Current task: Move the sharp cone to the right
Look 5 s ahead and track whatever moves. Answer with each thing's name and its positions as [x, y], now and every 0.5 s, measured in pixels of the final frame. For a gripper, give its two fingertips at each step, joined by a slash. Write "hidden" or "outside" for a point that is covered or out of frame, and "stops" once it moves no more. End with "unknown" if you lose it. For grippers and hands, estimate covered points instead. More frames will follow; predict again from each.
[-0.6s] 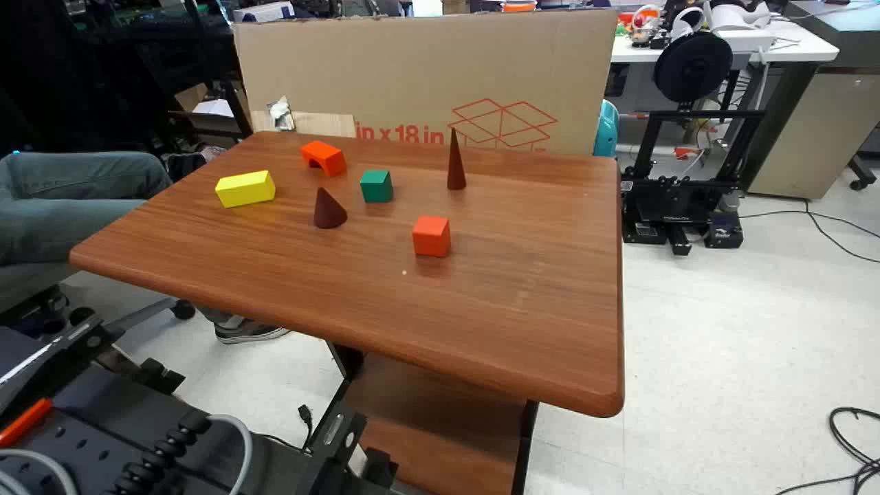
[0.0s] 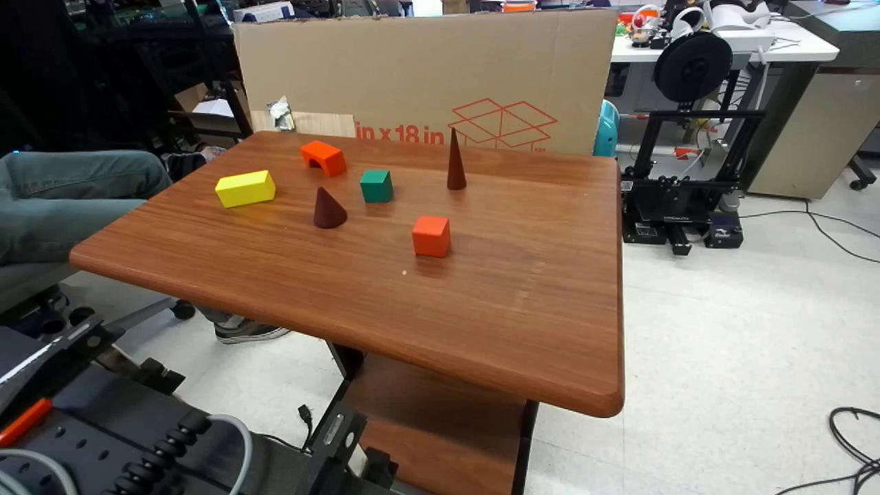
gripper: outside outside outside outside outside [455, 42]/[365, 41] [467, 93]/[387, 89] [475, 127]/[400, 123] [481, 148]/[415, 146] [463, 152]/[438, 151] [457, 150]/[447, 150]

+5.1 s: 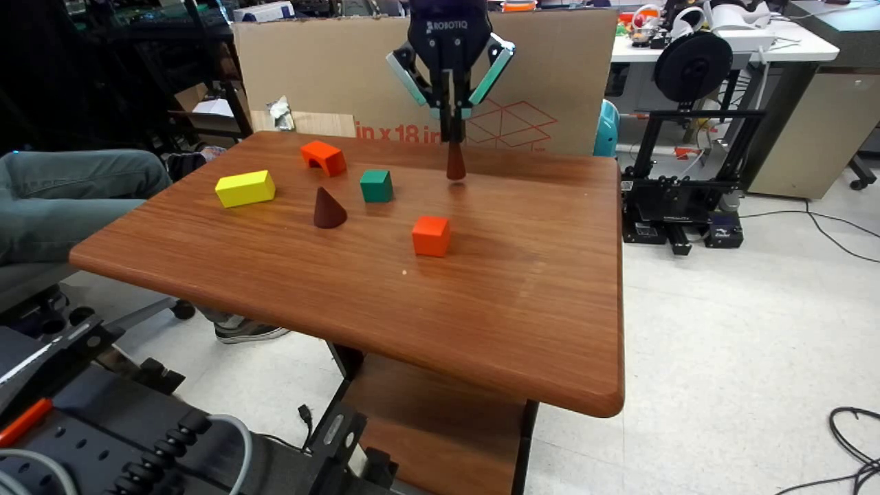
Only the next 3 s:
tall brown cone: [455, 155] [507, 143] [549, 141] [558, 159] [558, 166] stops
gripper: [459, 142]/[450, 141] [510, 85]/[499, 85] [564, 133]/[552, 132] [569, 145]/[557, 144] [567, 155]/[556, 154] [583, 151]/[544, 148] outside

